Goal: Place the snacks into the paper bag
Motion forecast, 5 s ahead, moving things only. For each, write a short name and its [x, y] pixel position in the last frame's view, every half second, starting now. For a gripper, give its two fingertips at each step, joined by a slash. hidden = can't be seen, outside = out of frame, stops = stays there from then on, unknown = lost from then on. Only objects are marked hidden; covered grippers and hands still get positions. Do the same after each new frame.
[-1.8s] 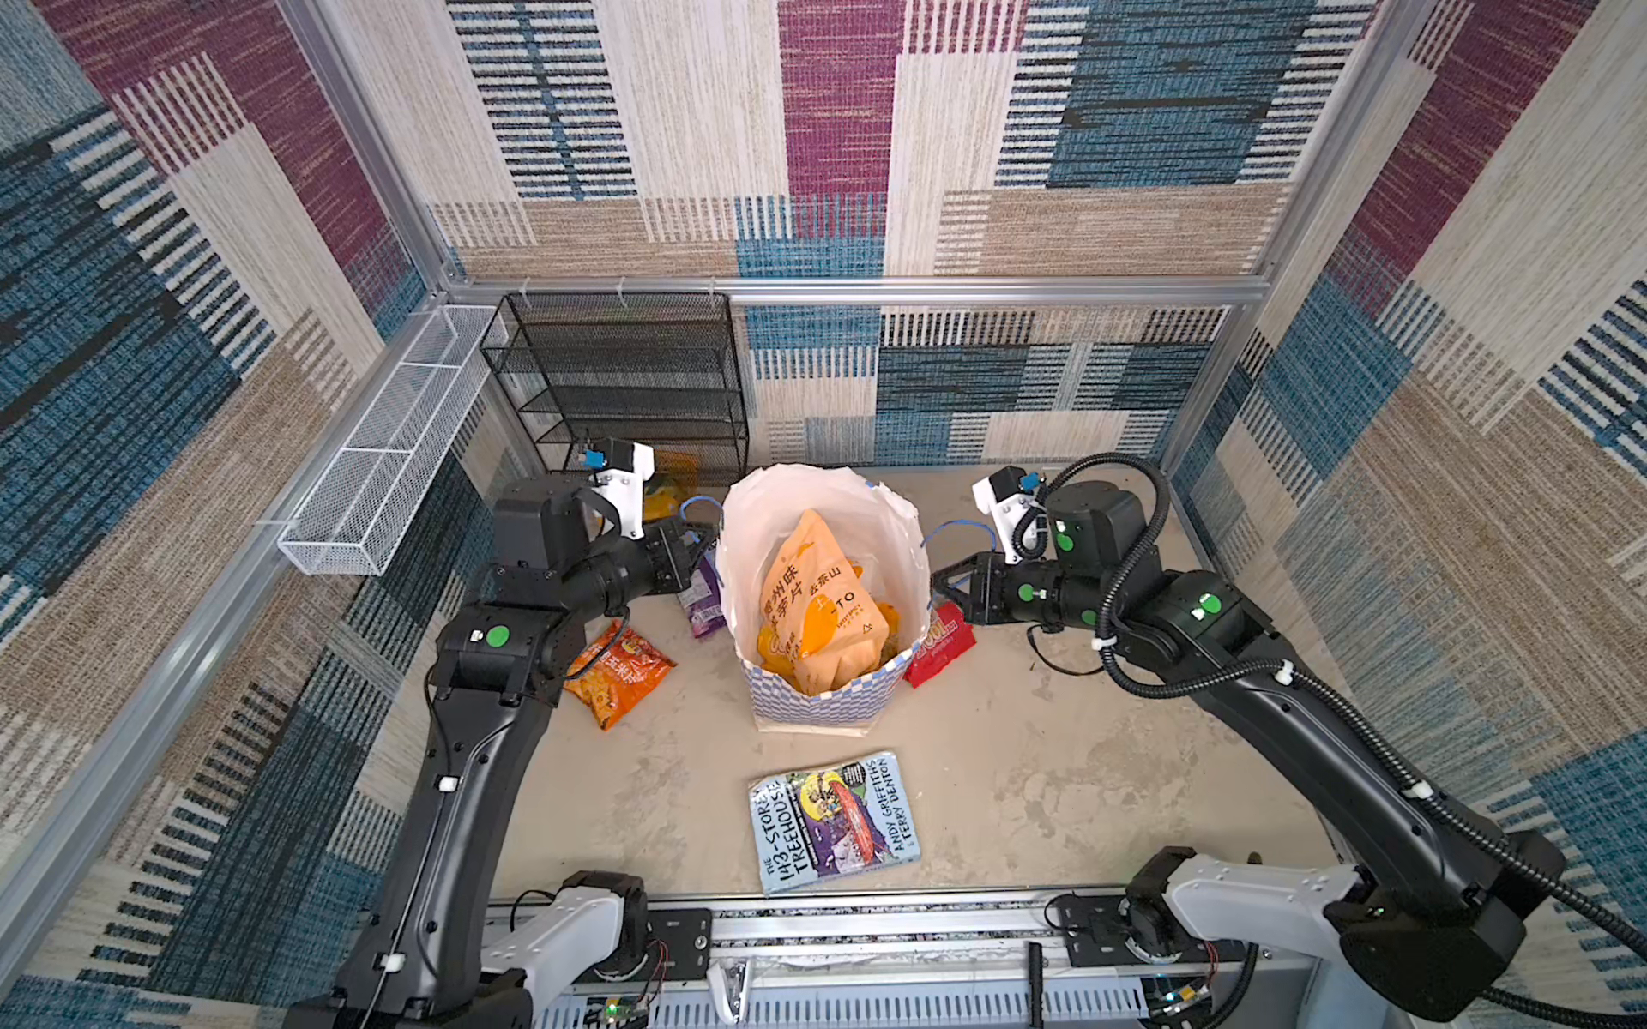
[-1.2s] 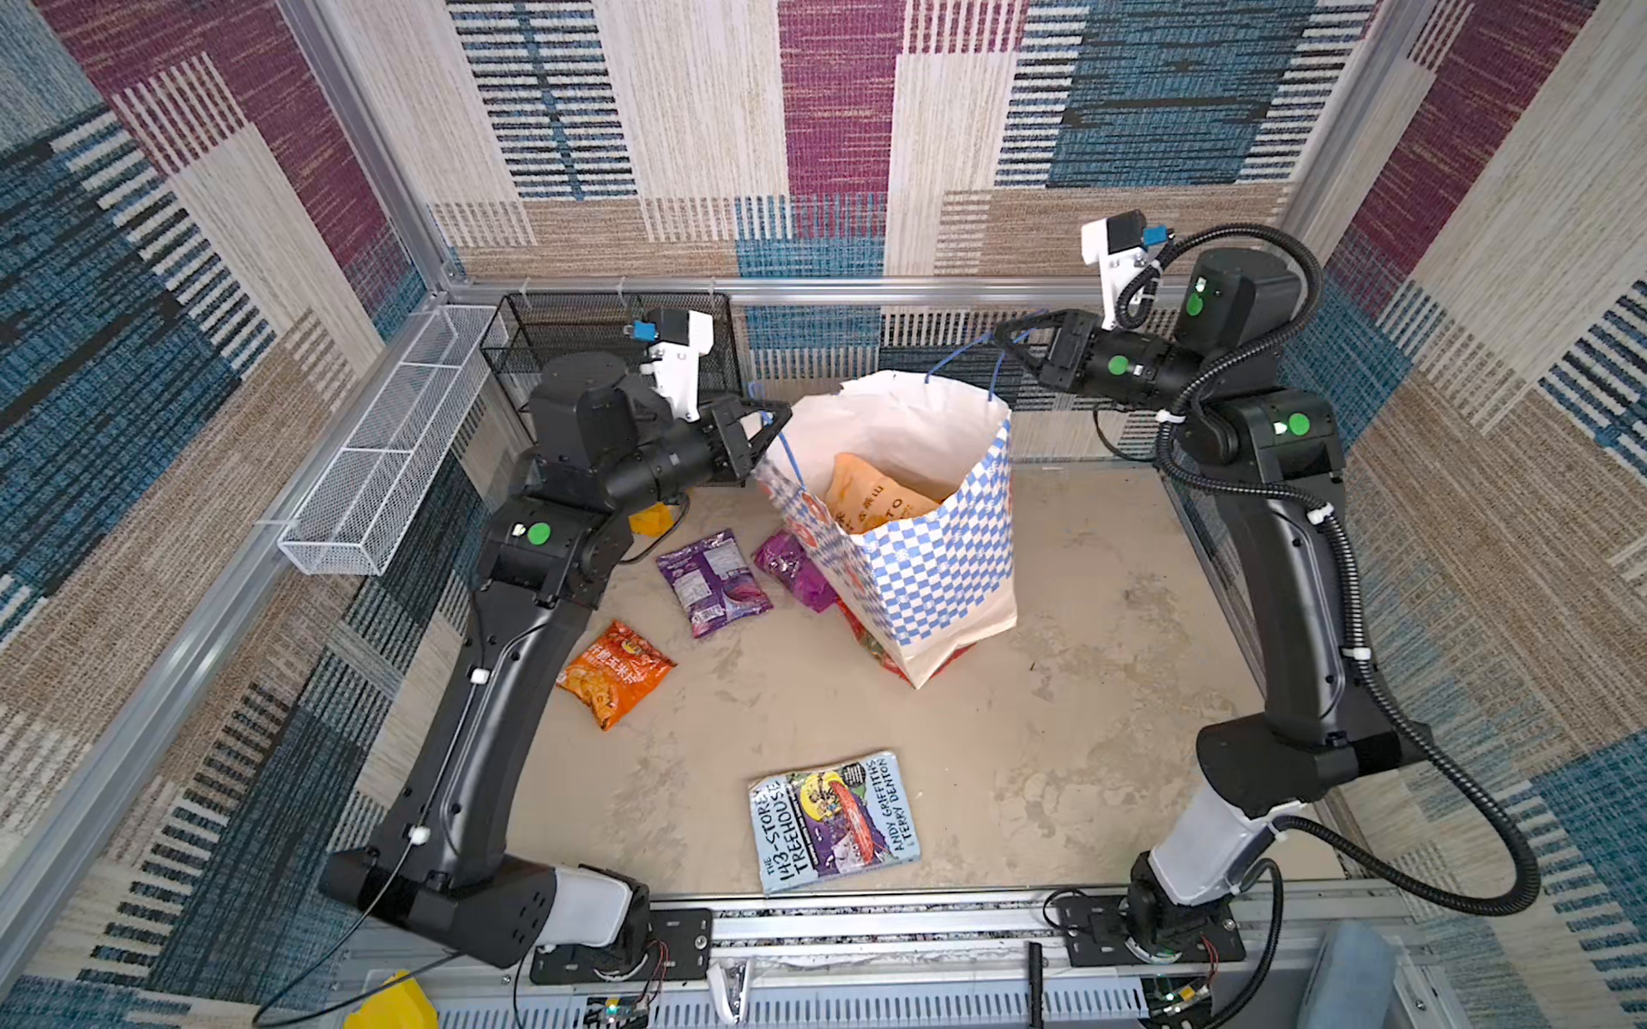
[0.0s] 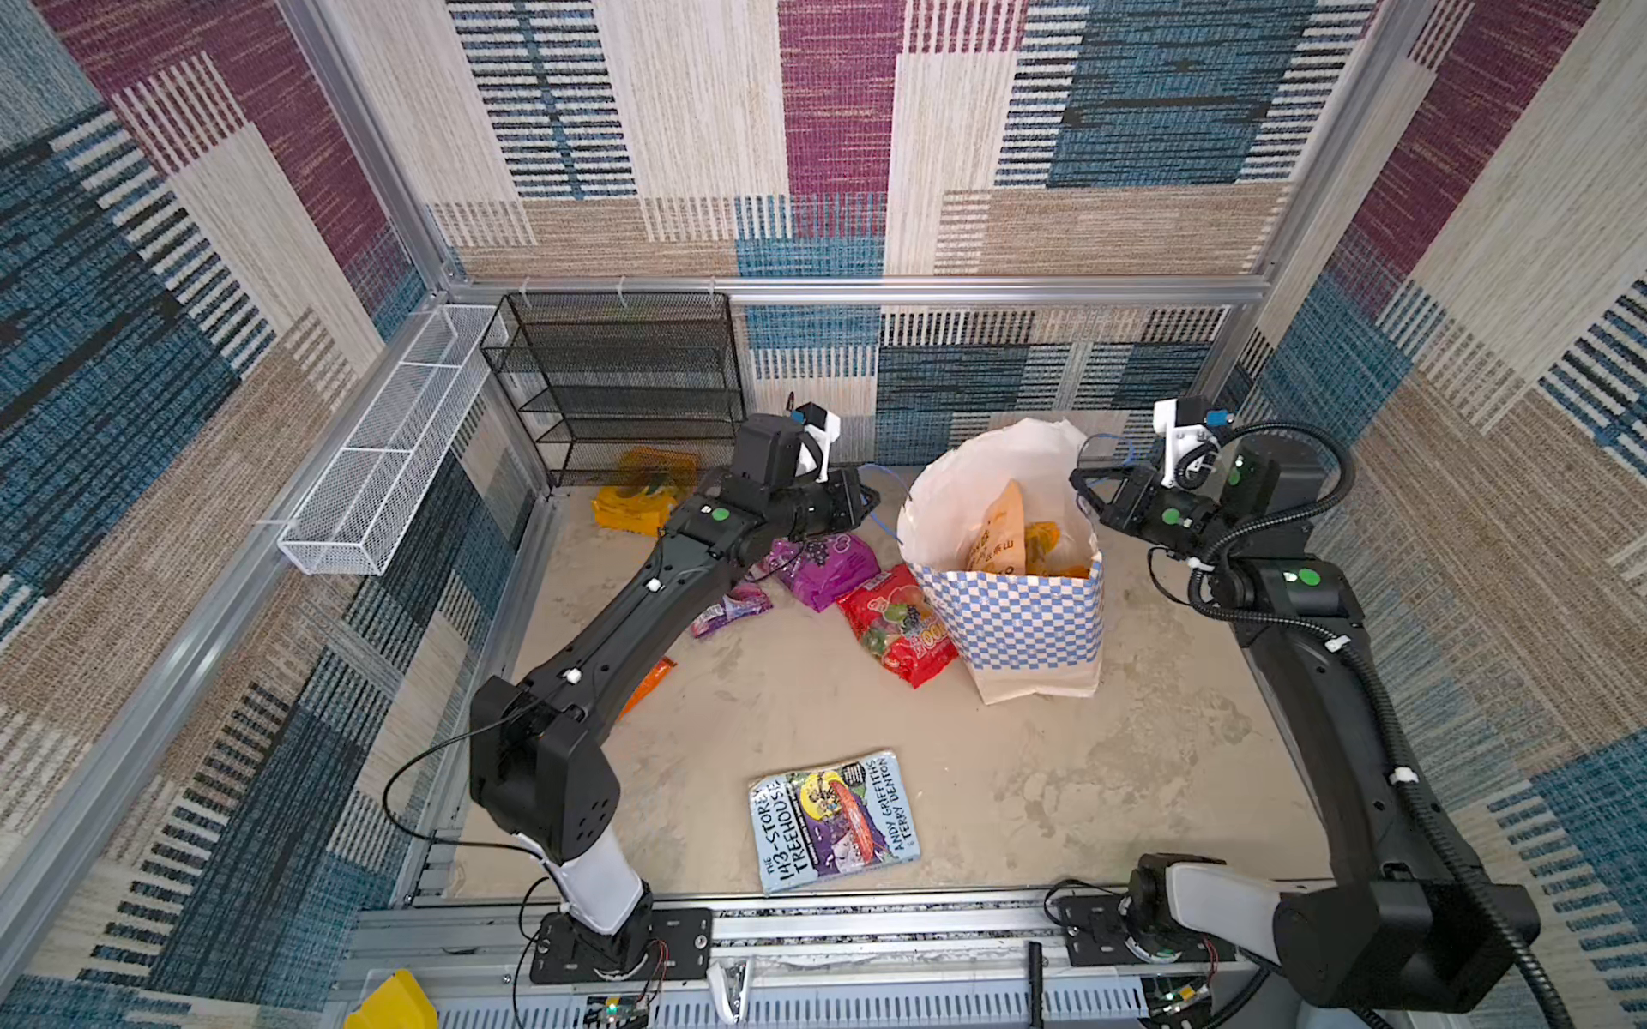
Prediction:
blue checkered paper bag: [1009, 556] [934, 585] [965, 579] [968, 592] stops
red snack packet: [901, 625] [823, 640] [823, 641] [823, 641] [823, 641] [823, 641] [823, 641] [828, 637] [829, 629] [791, 594] [777, 531]
tan potato snack packet: [998, 540] [921, 564] stops
yellow snack packet: [1042, 553] [963, 572] hidden [957, 587] [975, 594] stops
robot's left gripper: [875, 496]/[877, 496] [836, 474]/[837, 474] [902, 474]/[904, 474] [878, 480]/[928, 474] [738, 493]/[812, 501] [736, 645]/[781, 627] [776, 659]/[808, 637] [792, 657]/[806, 646] [805, 631]/[806, 630] [768, 568]/[769, 567] [739, 495]/[741, 494]
robot's right gripper: [1074, 474]/[1076, 475] [1023, 484]/[1025, 484] [1056, 461]/[1057, 462] [1080, 489]/[1082, 490] [1080, 501]/[1082, 502] [1071, 522]/[1072, 523] stops

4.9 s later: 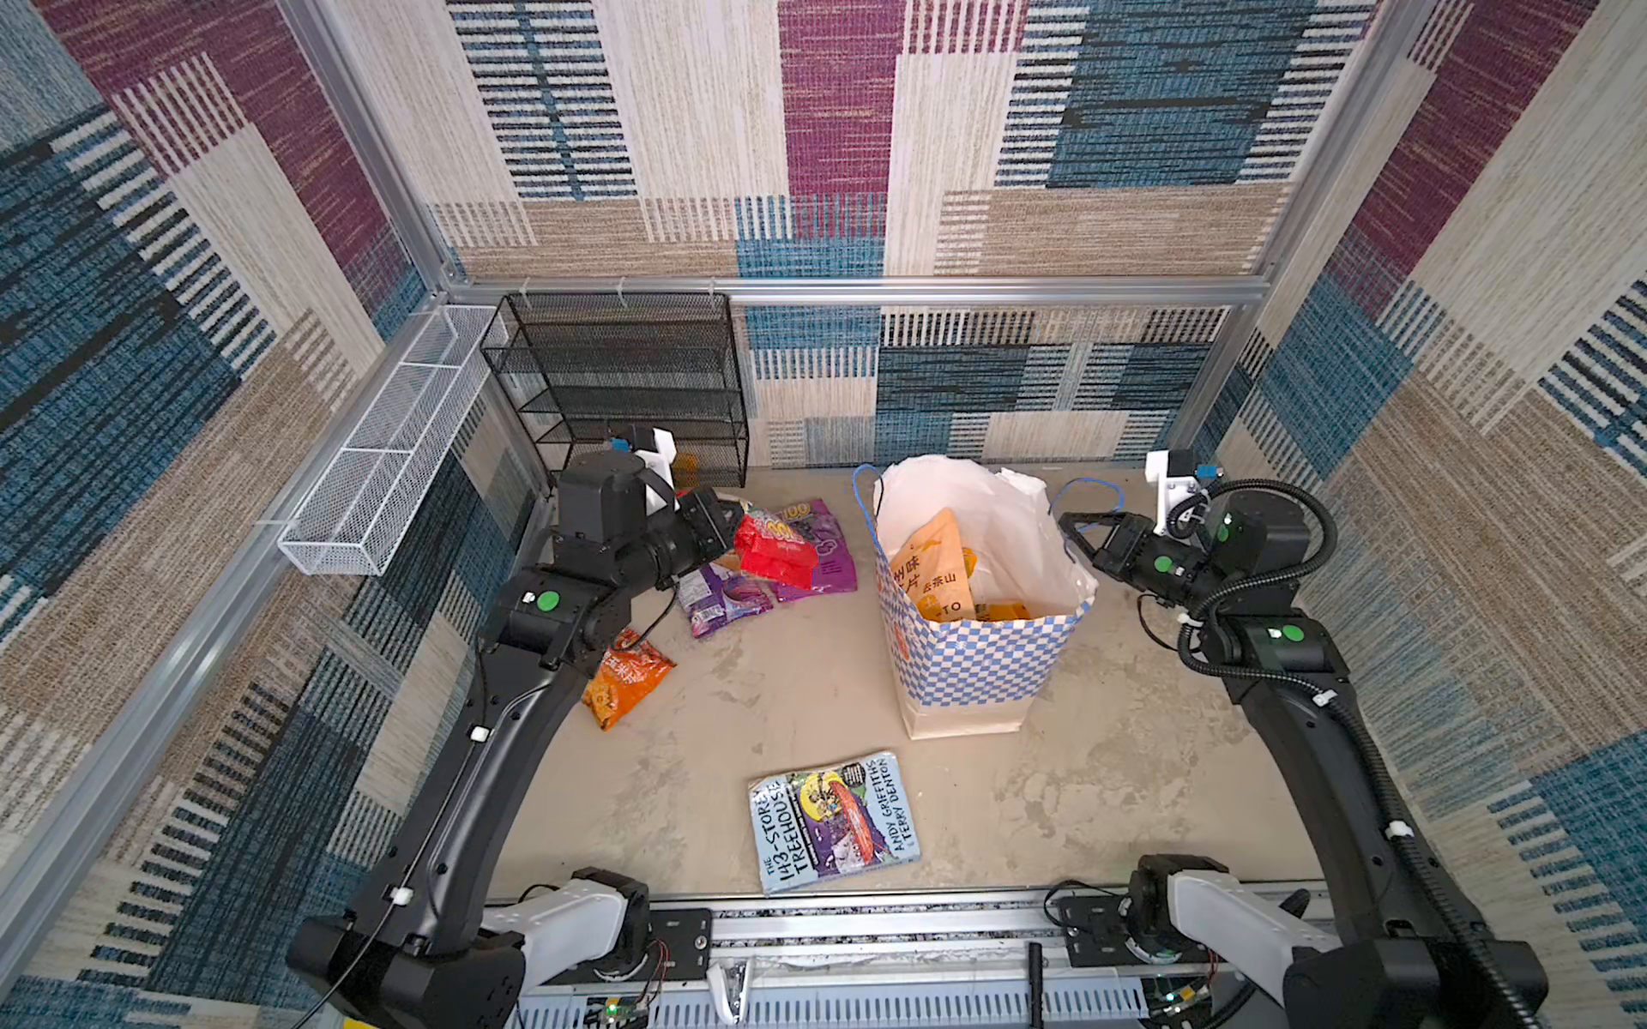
red snack packet: [767, 545] [842, 440] [958, 487] [983, 566] [982, 591] stops
robot's left gripper: [739, 509]/[740, 508] [815, 396]/[816, 396] [970, 435]/[972, 435] [985, 527]/[987, 527] [1009, 557]/[1011, 557] [955, 563]/[980, 565] [914, 500]/[962, 510] [751, 479]/[828, 496] [629, 625]/[690, 587] [594, 732]/[620, 668] [608, 727]/[623, 680]

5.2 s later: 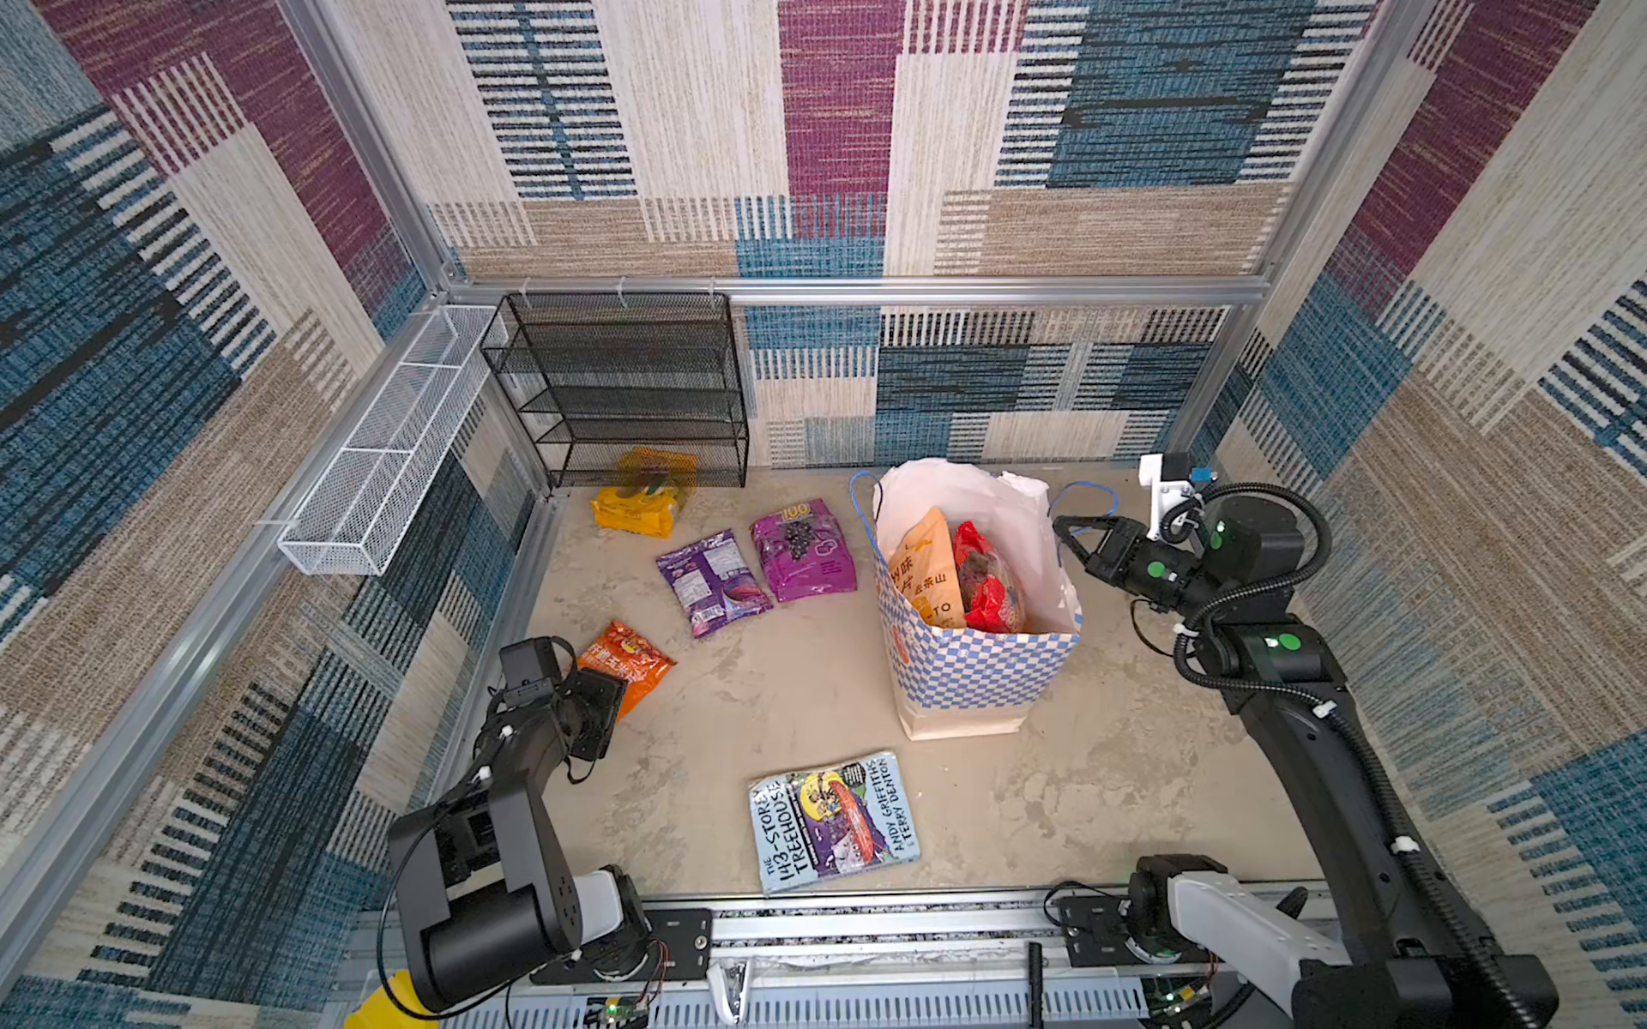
bright orange snack packet: [618, 669] [615, 661] [616, 589] [643, 498] [747, 415] [873, 411] [962, 484] [939, 525] [917, 565] [902, 587] [898, 581]
robot's left gripper: [609, 727]/[621, 687] [616, 700]/[618, 691] [612, 629]/[613, 626] [639, 542]/[640, 539] [727, 469]/[729, 466] [861, 447]/[864, 447] [926, 526]/[930, 527] [914, 554]/[918, 555] [886, 540]/[924, 555] [904, 540]/[947, 555] [867, 477]/[948, 503]

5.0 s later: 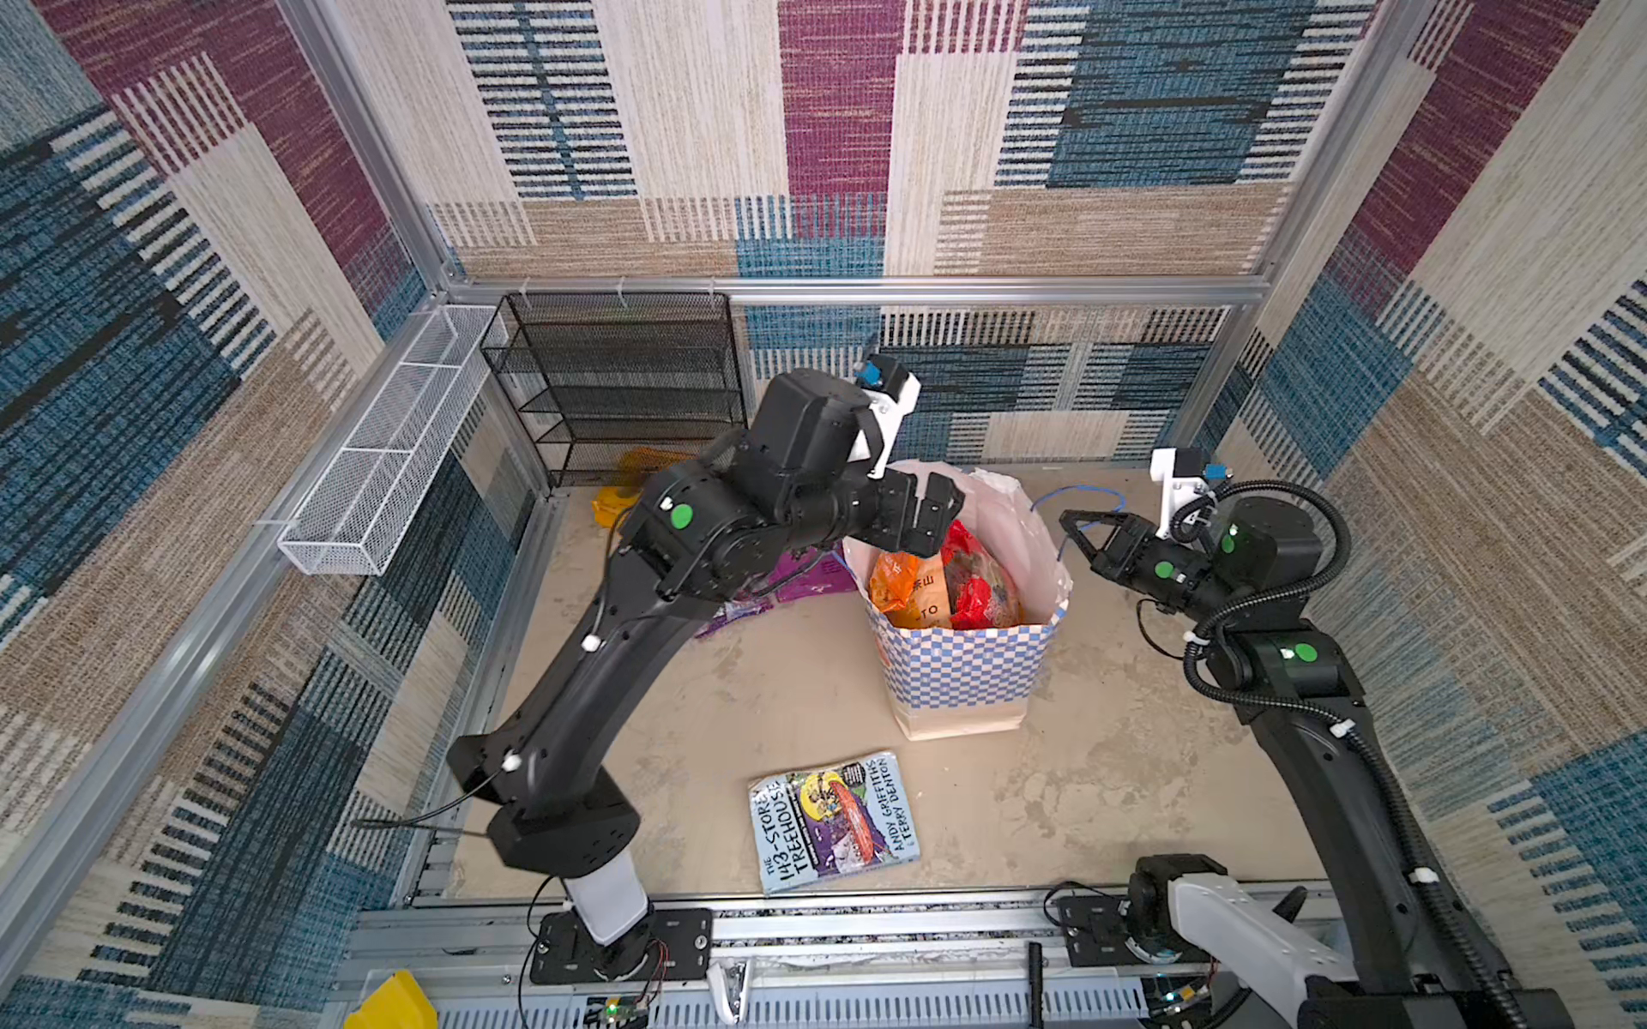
purple and white snack packet: [713, 581] [713, 581] [713, 581] [713, 579] [715, 577] [716, 576] [718, 574] [716, 577] [697, 571] [686, 507] [791, 414]
robot's left gripper: [879, 475]/[960, 501] [632, 534]/[712, 520] [664, 617]/[699, 578] [703, 633]/[725, 595] [689, 638]/[718, 594] [692, 632]/[718, 594] [706, 617]/[719, 595] [709, 607]/[710, 606] [678, 555]/[679, 554] [652, 490]/[653, 489] [758, 376]/[760, 375]

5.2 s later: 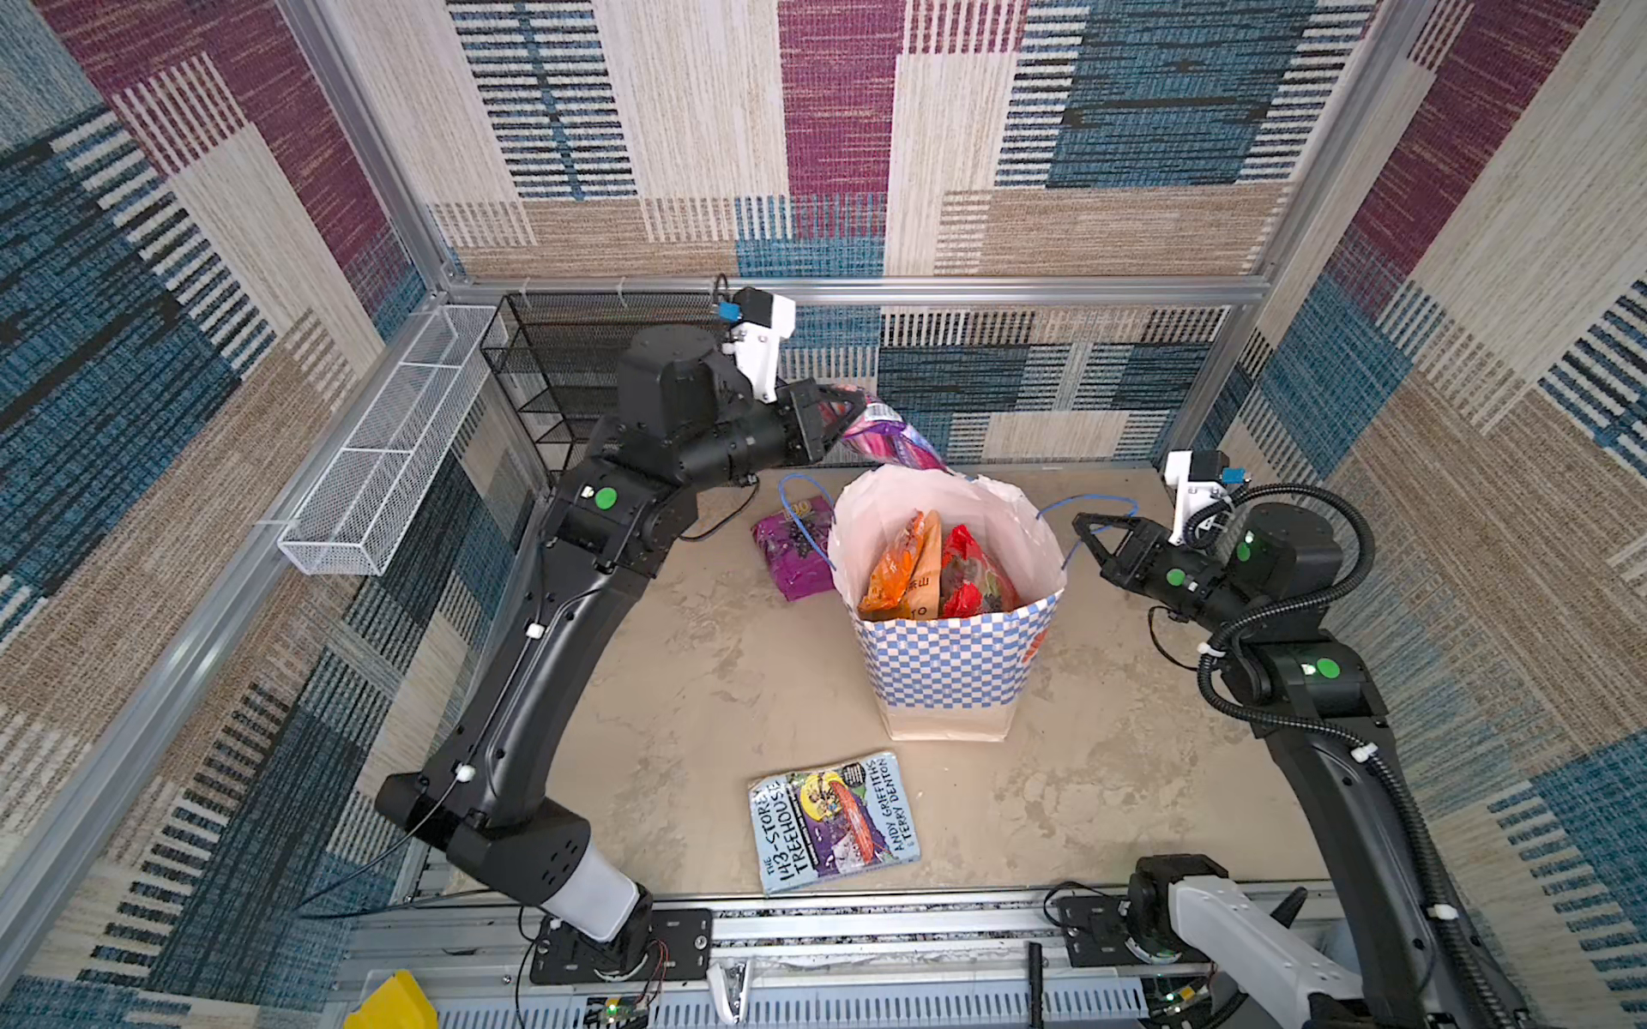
blue checkered paper bag: [947, 597] [950, 599] [957, 602] [957, 602] [952, 605] [944, 610] [956, 610] [968, 610] stops
red snack packet: [973, 584] [975, 584] [983, 584] [983, 584] [975, 584] [970, 581] [984, 583] [998, 584] [1024, 589] stops
bright orange snack packet: [895, 569] [893, 579] [895, 597] [892, 595] [880, 594] hidden hidden hidden [909, 600] [911, 588] [911, 587]
purple and white snack packet: [883, 432] [942, 563] [937, 605] [934, 605] [906, 599] [878, 610] [893, 620] [908, 630] [936, 626] stops
tan potato snack packet: [921, 576] [921, 581] [929, 579] [929, 579] [926, 581] [921, 576] [935, 580] [950, 584] [971, 585] stops
robot's left gripper: [860, 401]/[862, 401] [943, 525]/[945, 525] [942, 575]/[943, 575] [944, 593]/[946, 594] [918, 546]/[944, 554] [874, 556]/[903, 566] [853, 587]/[901, 608] [894, 615]/[938, 630] [926, 581]/[972, 594] [870, 520]/[938, 540] [783, 528]/[847, 523]

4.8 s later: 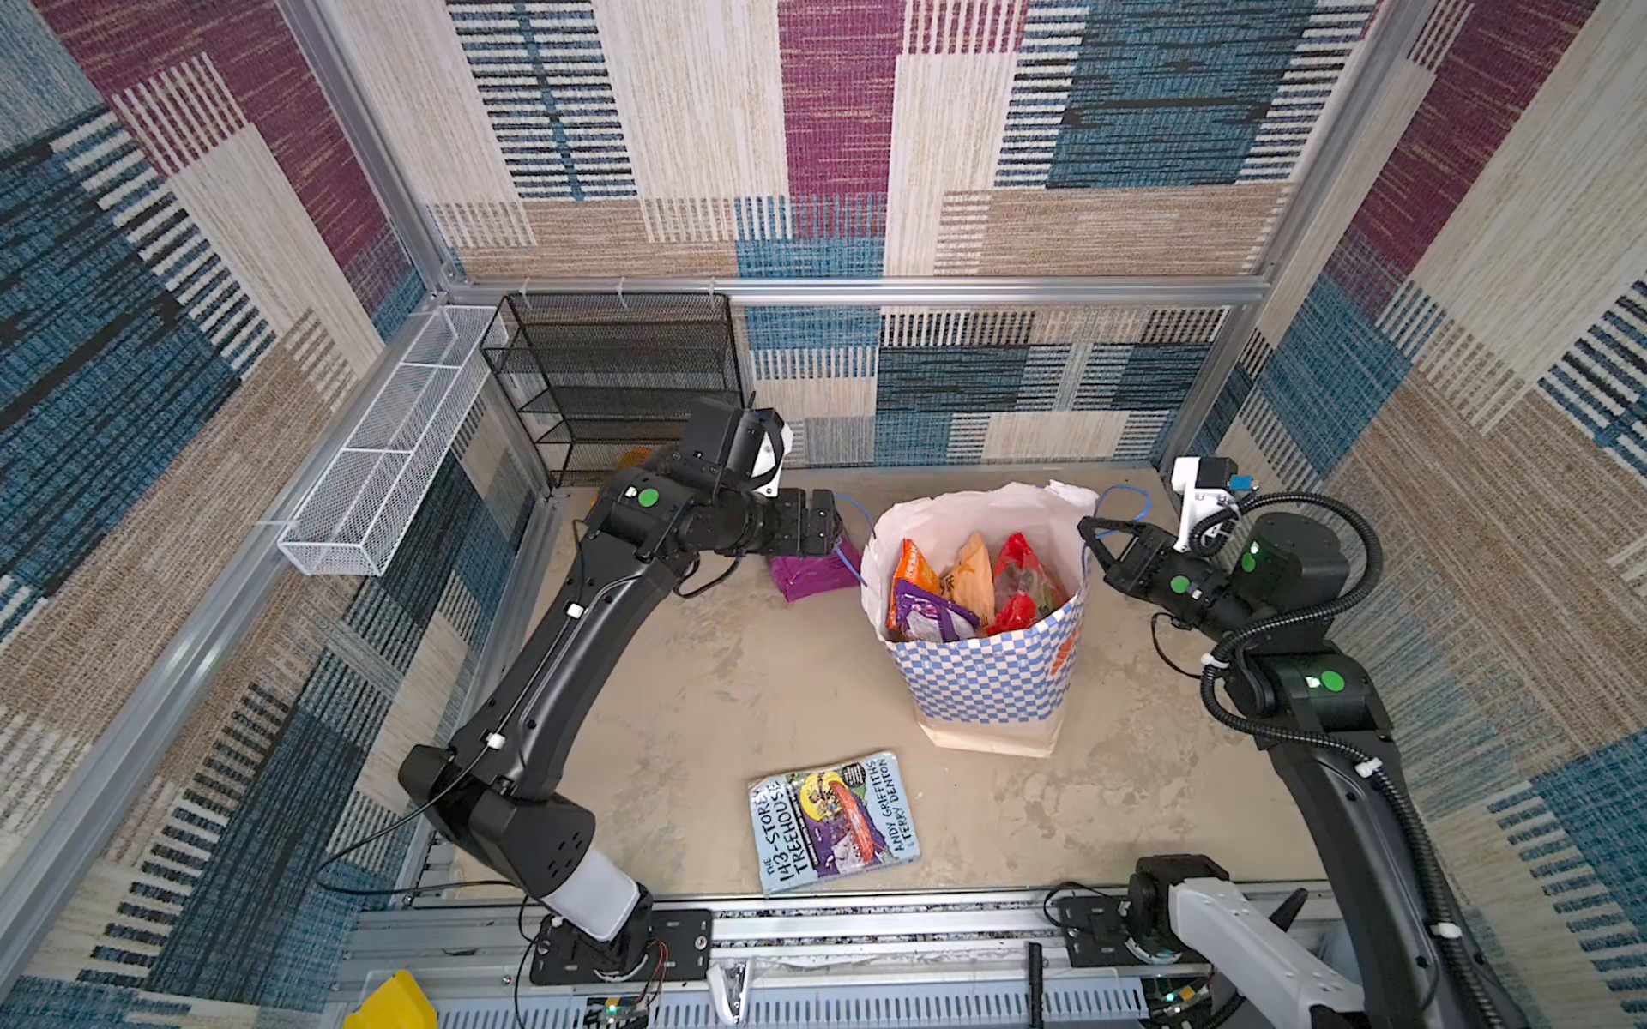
red snack packet: [1024, 589] [1024, 589] [988, 585] [1001, 578] [1010, 574] stops
bright orange snack packet: [911, 587] [911, 587] [907, 578] [910, 562] stops
tan potato snack packet: [968, 587] [968, 587] [935, 578] [943, 570] [953, 567] stops
robot's left gripper: [773, 528]/[843, 528] [816, 523]/[845, 519] [914, 479]/[916, 479] [911, 462]/[912, 462] [932, 486]/[934, 486] [885, 472]/[949, 476] [755, 490]/[822, 489] [752, 581]/[793, 558] [787, 578]/[815, 555] [791, 580]/[817, 559] [804, 571]/[813, 564]

